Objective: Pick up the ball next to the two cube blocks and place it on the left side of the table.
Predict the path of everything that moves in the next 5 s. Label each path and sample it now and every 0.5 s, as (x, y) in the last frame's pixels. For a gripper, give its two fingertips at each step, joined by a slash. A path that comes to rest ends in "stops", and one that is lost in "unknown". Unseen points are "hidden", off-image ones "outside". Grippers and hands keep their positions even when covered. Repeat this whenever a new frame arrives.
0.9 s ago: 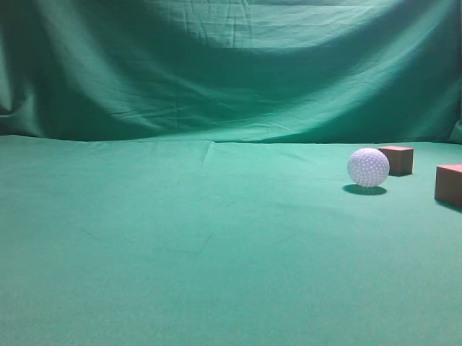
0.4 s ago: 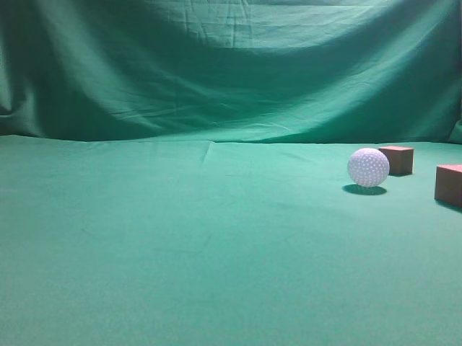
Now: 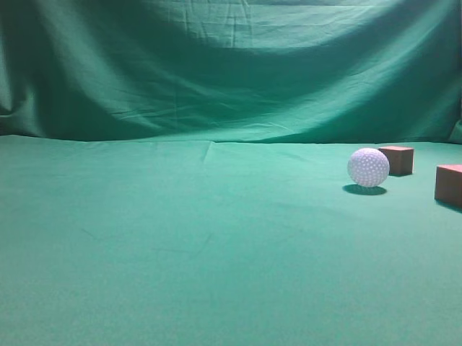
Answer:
white dimpled ball: (368, 167) (368, 167) (368, 167) (368, 167) (368, 167) (368, 167) (372, 164) (224, 58) (54, 99) (0, 133) (0, 154)
robot's right gripper: outside outside outside outside (409, 76)/(431, 78) (345, 151)/(394, 151) (351, 178)/(375, 178) (208, 59)/(230, 66) (0, 95)/(30, 101) outside/(5, 162) outside/(17, 140)

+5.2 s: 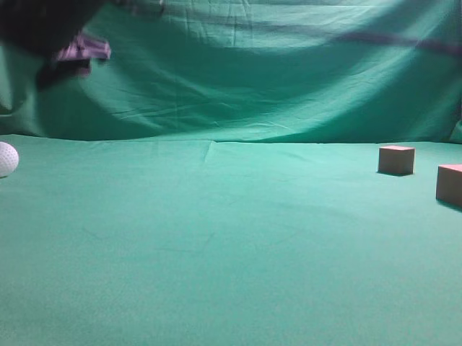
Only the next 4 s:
robot's right gripper: outside/(26, 80) outside outside stops

